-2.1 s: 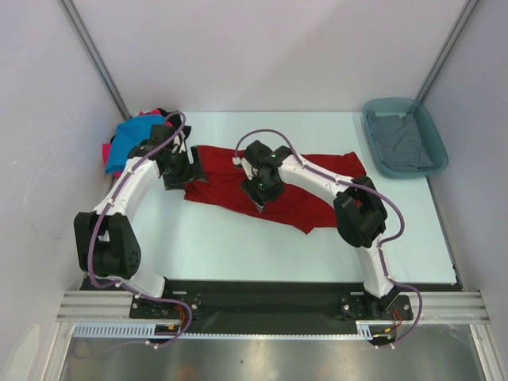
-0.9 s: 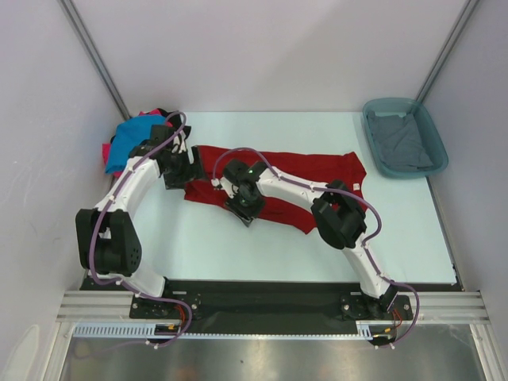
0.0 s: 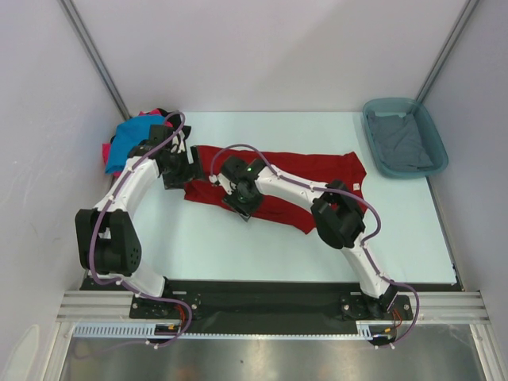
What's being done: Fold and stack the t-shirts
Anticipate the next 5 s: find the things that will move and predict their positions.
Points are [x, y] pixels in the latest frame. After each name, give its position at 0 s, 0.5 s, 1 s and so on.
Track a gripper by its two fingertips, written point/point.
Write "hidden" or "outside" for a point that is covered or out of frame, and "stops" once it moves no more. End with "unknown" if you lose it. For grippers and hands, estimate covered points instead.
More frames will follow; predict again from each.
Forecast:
robot's right gripper: [246, 220]/[253, 211] [250, 213]/[257, 205] [253, 208]/[258, 203] [250, 211]/[253, 208] [251, 211]/[251, 211] [251, 210]/[252, 209] [251, 211]/[254, 207] [251, 211]/[253, 208] [254, 207]/[254, 207] [255, 191]/[255, 191] [261, 184]/[274, 172]

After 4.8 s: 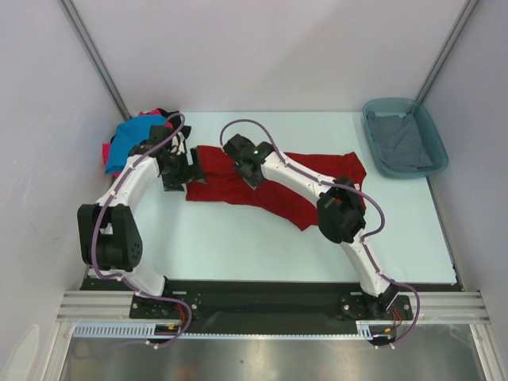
robot's left gripper: [184, 189]/[205, 182] [191, 189]/[211, 182] [207, 180]/[224, 171] [218, 181]/[232, 169] stops
robot's right gripper: [259, 183]/[266, 176] [277, 182]/[292, 173] [300, 183]/[316, 188] [303, 208]/[310, 221] [299, 210]/[305, 224] [302, 212]/[309, 225] [303, 218]/[310, 228] [304, 224]/[304, 224] [300, 201]/[300, 201] [305, 172]/[305, 172] [306, 162]/[309, 166]

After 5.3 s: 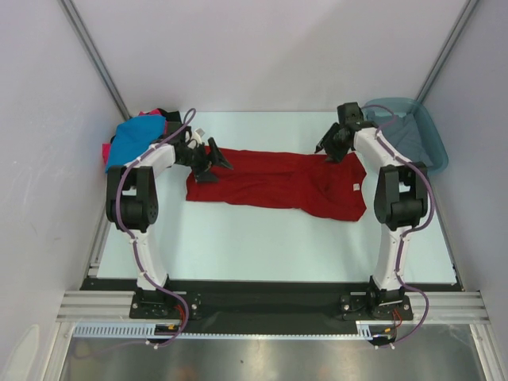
robot's left gripper: [218, 180]/[232, 168] [218, 180]/[232, 168] [218, 180]/[232, 168] [218, 180]/[232, 168] [218, 180]/[232, 168] [218, 179]/[232, 167] [218, 179]/[232, 167] [218, 179]/[232, 167] [219, 179]/[232, 167] [212, 186]/[228, 174] [193, 181]/[214, 173]
robot's right gripper: [318, 152]/[327, 160] [343, 191]/[350, 194] [335, 199]/[343, 203] [325, 200]/[334, 204] [322, 193]/[332, 198] [317, 197]/[326, 201] [326, 200]/[326, 200] [336, 183]/[336, 183] [331, 180]/[355, 187] [325, 180]/[347, 190] [313, 170]/[335, 181]

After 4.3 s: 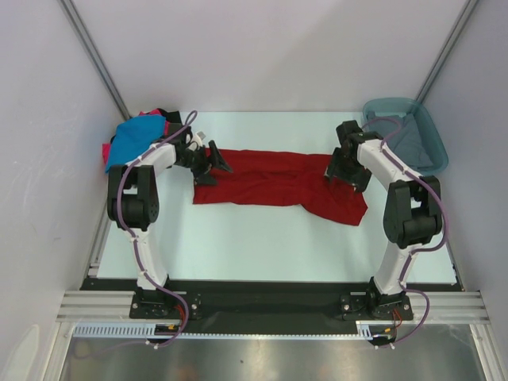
robot's left gripper: [217, 183]/[231, 171] [193, 179]/[215, 171] [200, 185]/[221, 178] [190, 189]/[212, 184] [195, 191]/[195, 191] [171, 182]/[171, 182] [159, 178]/[179, 176] [208, 160]/[228, 153] [213, 154]/[232, 146] [213, 160]/[233, 155] [219, 163]/[223, 162]
robot's right gripper: [332, 183]/[354, 192] [313, 170]/[335, 181] [311, 171]/[333, 182] [310, 172]/[331, 182] [309, 172]/[330, 182] [309, 175]/[330, 185] [312, 177]/[335, 187] [310, 176]/[331, 185] [300, 168]/[320, 177] [302, 182]/[314, 185] [306, 183]/[317, 185]

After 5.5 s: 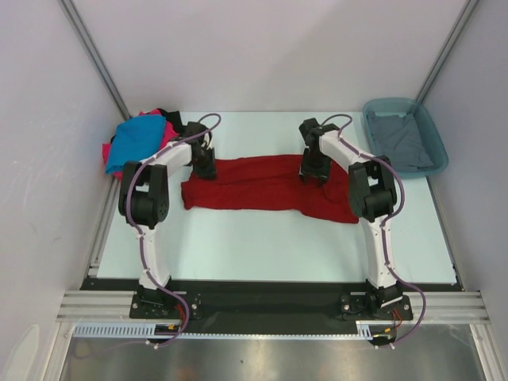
dark red t-shirt: [280, 185] [274, 194] [271, 206] [272, 208] [269, 209] [269, 210] [269, 210] [269, 210] [265, 207] [251, 197] [236, 182]
robot's left gripper: [212, 179]/[216, 179] [209, 206]/[215, 205] [230, 250]/[236, 251] [241, 274]/[247, 275] [246, 218]/[272, 227] [254, 179]/[277, 184] [290, 176]/[305, 174] [296, 167]/[309, 163] [286, 162]/[303, 160] [261, 149]/[279, 146] [219, 140]/[237, 133]
robot's right gripper: [307, 183]/[320, 186] [299, 177]/[314, 179] [290, 174]/[305, 177] [273, 171]/[286, 176] [278, 160]/[295, 162] [316, 150]/[337, 154] [334, 170]/[356, 175] [326, 180]/[349, 184] [321, 181]/[344, 185] [307, 189]/[331, 191] [289, 208]/[311, 210]

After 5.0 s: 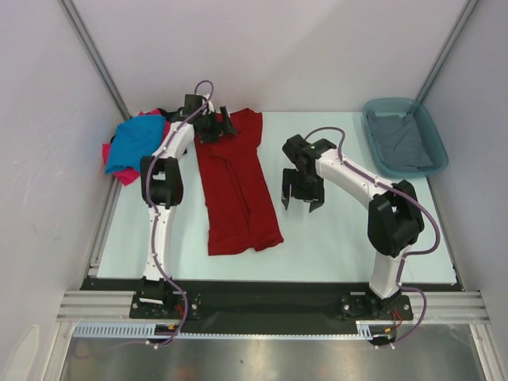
dark red t-shirt: [236, 182] [236, 182] [236, 182] [236, 182] [236, 182] [240, 186] [244, 199] stops
robot's left gripper: [220, 140]/[237, 134] [226, 124]/[247, 118] [203, 210]/[227, 202] [197, 239]/[220, 230] [203, 243]/[225, 234] [223, 251]/[228, 249] [210, 270]/[221, 267] [209, 263]/[222, 260] stops
robot's right gripper: [288, 207]/[310, 210] [273, 199]/[292, 202] [285, 216]/[303, 220] [280, 224]/[296, 230] [265, 226]/[279, 232] [279, 245]/[279, 245] [289, 259]/[302, 261] [290, 252]/[304, 254] [291, 252]/[295, 252] [293, 261]/[297, 262] [298, 277]/[303, 278]

